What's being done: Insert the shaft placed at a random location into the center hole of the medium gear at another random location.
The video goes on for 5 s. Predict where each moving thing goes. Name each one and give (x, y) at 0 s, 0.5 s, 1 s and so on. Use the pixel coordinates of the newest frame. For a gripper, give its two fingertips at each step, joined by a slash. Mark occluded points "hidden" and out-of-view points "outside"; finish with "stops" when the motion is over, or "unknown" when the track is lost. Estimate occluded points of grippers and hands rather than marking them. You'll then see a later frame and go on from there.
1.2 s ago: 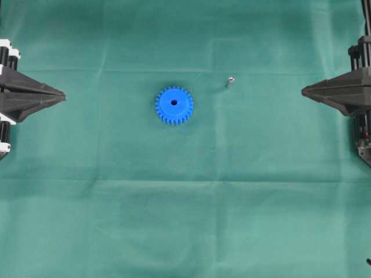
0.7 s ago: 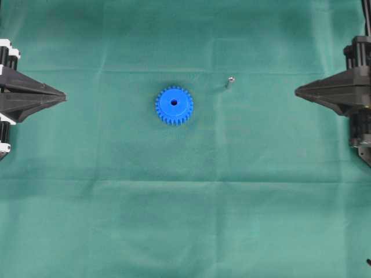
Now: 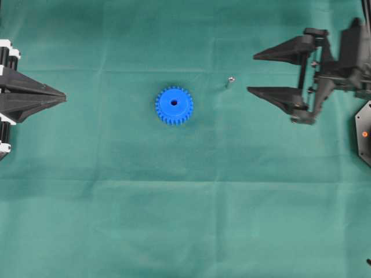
small metal shaft: (230, 82) (230, 82) (230, 82) (229, 80) (229, 77) (228, 72) (204, 82) (177, 95) (173, 98) (173, 98) (172, 94)
robot's right gripper: (243, 91)/(250, 53) (224, 89)/(232, 58) (222, 92)/(231, 63) (224, 80)/(226, 76) (224, 75)/(225, 70) (226, 68)/(227, 63) (195, 83)/(196, 78) (168, 91)/(168, 86) (165, 97)/(166, 92) (164, 96)/(165, 92) (163, 91)/(164, 86)

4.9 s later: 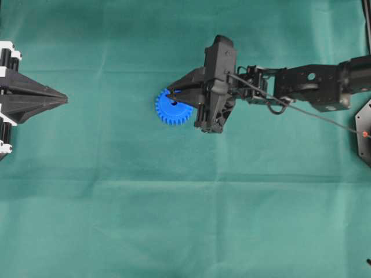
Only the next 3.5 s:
small metal shaft: (172, 96) (171, 96) (172, 99) (173, 100) (173, 101) stops
robot's right gripper: (163, 92)/(164, 87) (164, 96)/(165, 91) (164, 97)/(165, 93) (164, 97)/(165, 93) (166, 101)/(167, 96) (166, 101)/(167, 96) (163, 115)/(169, 83) (161, 108)/(166, 76)

